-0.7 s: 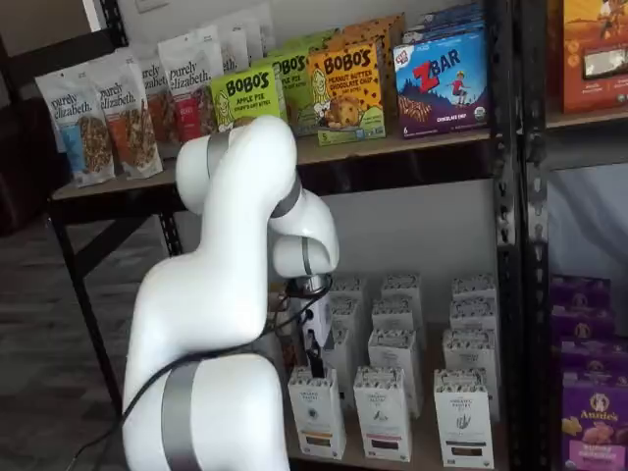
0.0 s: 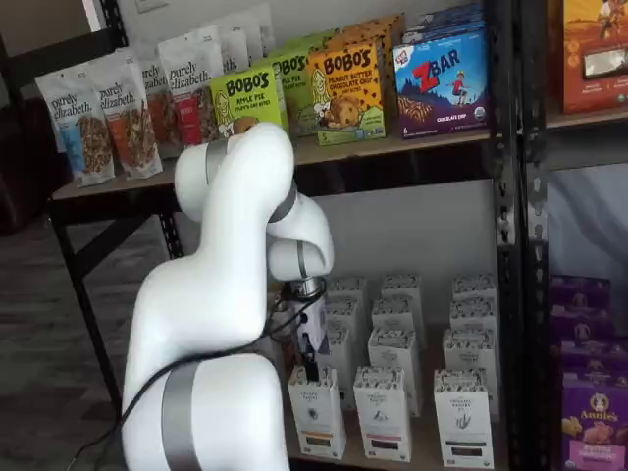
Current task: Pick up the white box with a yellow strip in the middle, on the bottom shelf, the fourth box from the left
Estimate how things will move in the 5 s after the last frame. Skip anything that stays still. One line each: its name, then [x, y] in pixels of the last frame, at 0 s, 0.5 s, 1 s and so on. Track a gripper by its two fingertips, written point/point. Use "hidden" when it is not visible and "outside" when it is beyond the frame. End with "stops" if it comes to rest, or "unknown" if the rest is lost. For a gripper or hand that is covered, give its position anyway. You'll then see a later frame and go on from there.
gripper: [312, 370]/[321, 345] [314, 376]/[323, 350] [316, 381]/[325, 356] [320, 388]/[329, 362] [322, 393]/[330, 366] [323, 392]/[329, 370] [323, 391]/[329, 373] [323, 391]/[328, 375] [320, 394]/[325, 378] stops

